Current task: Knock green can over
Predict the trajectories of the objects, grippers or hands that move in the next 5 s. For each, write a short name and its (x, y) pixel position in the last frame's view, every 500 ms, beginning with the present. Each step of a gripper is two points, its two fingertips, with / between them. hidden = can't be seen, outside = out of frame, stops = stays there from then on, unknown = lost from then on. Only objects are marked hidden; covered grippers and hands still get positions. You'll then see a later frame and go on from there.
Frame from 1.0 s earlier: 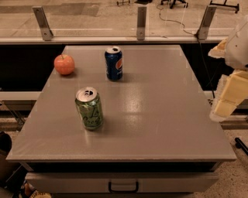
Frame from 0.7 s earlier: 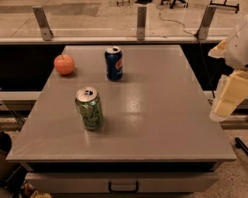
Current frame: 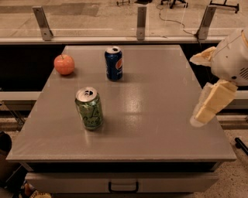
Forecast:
green soda can: (90, 109) (90, 109) (90, 109) (90, 109) (90, 109) (90, 109) (90, 109) (86, 113) (85, 113) (84, 112) (86, 109)
robot gripper: (194, 123)/(191, 60) (170, 125)/(170, 64) (146, 128)/(149, 69) (121, 130)/(132, 71) (103, 132)/(118, 75) (88, 132)/(105, 80) (75, 130)/(91, 85) (74, 120)/(84, 94) (72, 118)/(83, 94) (72, 117)/(82, 92) (72, 114)/(83, 90)

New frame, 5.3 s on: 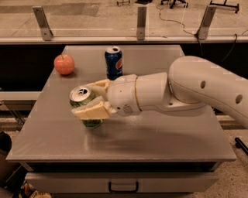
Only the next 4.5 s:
green soda can: (86, 107) (91, 98) (92, 93) (96, 99) (100, 104) (103, 109) (100, 110) (98, 112) stops
robot gripper: (73, 112)/(83, 88) (76, 103)/(85, 80) (76, 99)/(85, 76) (78, 106)/(87, 83) (84, 113)/(91, 90) (88, 118)/(94, 96) (87, 122)/(93, 99) (85, 124)/(91, 102) stops

